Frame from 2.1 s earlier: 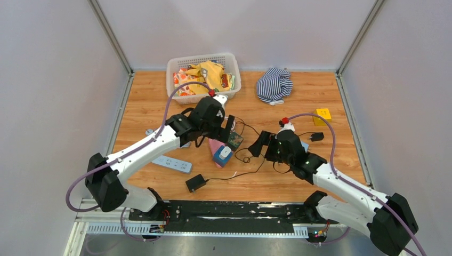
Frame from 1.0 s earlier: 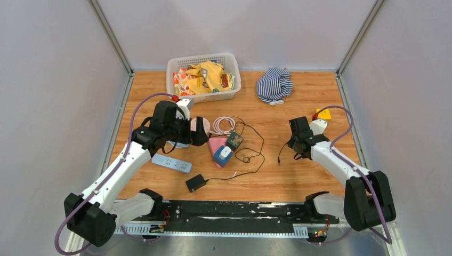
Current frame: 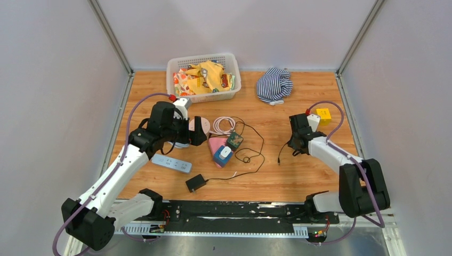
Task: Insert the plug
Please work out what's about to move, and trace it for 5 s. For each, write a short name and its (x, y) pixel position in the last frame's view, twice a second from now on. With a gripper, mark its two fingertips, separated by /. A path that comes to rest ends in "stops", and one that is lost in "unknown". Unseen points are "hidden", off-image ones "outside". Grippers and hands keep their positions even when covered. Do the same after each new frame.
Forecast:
light blue plug adapter: hidden (274, 134) (248, 133) (225, 129) (219, 130) (212, 133) (197, 137) (171, 145) (166, 149) (162, 154) (158, 158)
robot's left gripper: (188, 133)/(206, 137) (191, 134)/(208, 137) (207, 135)/(219, 135) (212, 130)/(220, 128) (216, 128)/(218, 128) (214, 129)/(216, 128) (192, 132)/(194, 130) (167, 146)/(170, 143) (163, 157)/(166, 153) (163, 160)/(166, 156) (162, 162)/(164, 158)
robot's right gripper: (296, 144)/(304, 148) (279, 135)/(288, 137) (245, 137)/(253, 134) (221, 135)/(229, 130) (215, 135)/(223, 131) (219, 136)/(237, 129) (235, 136)/(256, 131) (245, 136)/(266, 132) (248, 136)/(270, 133) stops

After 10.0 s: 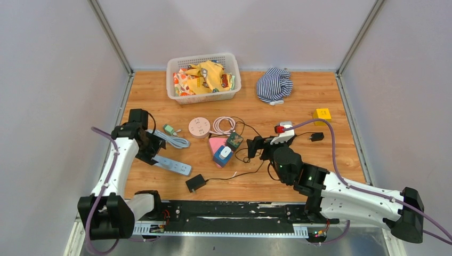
robot's left gripper: (157, 161)/(163, 149) (162, 155)/(162, 155) (164, 163)/(164, 163) (162, 159)/(162, 159) (154, 139)/(162, 130) (176, 134)/(191, 128) (176, 134)/(192, 132) stops
robot's right gripper: (248, 138)/(270, 136) (247, 140)/(268, 137) (247, 140)/(268, 137) (246, 141)/(267, 137) (251, 135)/(273, 134) (277, 123)/(297, 129) (309, 114)/(329, 119) (312, 112)/(332, 110) (313, 117)/(330, 116) (311, 116)/(324, 115) (286, 105)/(299, 100)

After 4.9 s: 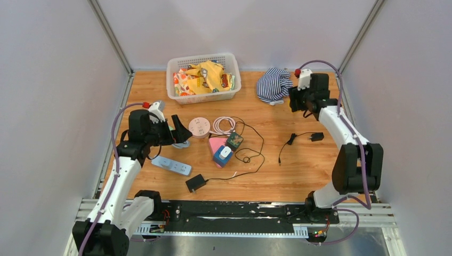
yellow cube plug: hidden (256, 120) (232, 136) (220, 143) (215, 144) (215, 144) (217, 142) (220, 139) (219, 138) (221, 135) (220, 123)
robot's left gripper: (175, 135)/(192, 133) (185, 135)/(198, 132) (201, 136)/(210, 135) (208, 140)/(216, 138) (213, 142)/(220, 141) (215, 143)/(219, 141) (215, 142)/(219, 140) (216, 138)/(219, 136) (216, 137)/(218, 135) (216, 136)/(218, 133) (201, 118)/(213, 118)
robot's right gripper: (291, 105)/(303, 101) (253, 126)/(261, 114) (228, 146)/(231, 131) (220, 151)/(222, 135) (214, 151)/(216, 135) (214, 151)/(216, 135) (218, 151)/(221, 132) (216, 147)/(218, 130) (216, 146)/(218, 128) (217, 145)/(220, 128) (217, 132)/(223, 119)

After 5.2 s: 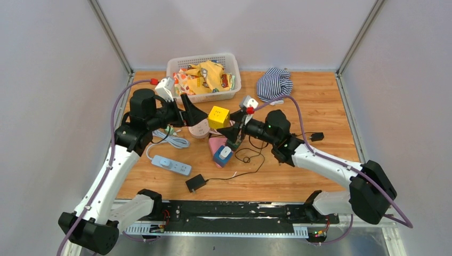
yellow cube plug: (218, 117) (218, 108) (209, 112) (206, 121) (205, 128) (201, 129) (199, 130) (200, 131) (201, 132) (205, 130) (202, 126)
robot's left gripper: (191, 115)/(207, 114) (166, 123)/(185, 117) (164, 138)/(181, 128) (161, 142)/(178, 131) (182, 135)/(195, 127) (191, 129)/(201, 120) (195, 132)/(202, 124) (198, 133)/(203, 126) (197, 133)/(200, 125) (181, 131)/(191, 119) (159, 130)/(176, 120)
robot's right gripper: (218, 128)/(225, 116) (218, 117)/(230, 111) (211, 120)/(223, 115) (204, 129)/(215, 123) (206, 135)/(217, 129) (204, 137)/(214, 130) (202, 135)/(212, 128) (204, 136)/(214, 129) (202, 134)/(212, 127) (204, 132)/(214, 126) (200, 127)/(212, 122)

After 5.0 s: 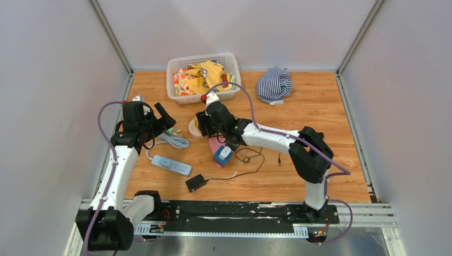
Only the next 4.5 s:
robot's left gripper: (158, 132)/(174, 121) (153, 139)/(169, 127) stops
robot's right gripper: (200, 127)/(211, 121) (198, 127)/(209, 122) (197, 128)/(208, 124) (197, 129)/(208, 124) (197, 129)/(209, 124) (197, 130)/(209, 125) (197, 131)/(209, 127) (195, 133)/(207, 127) stops

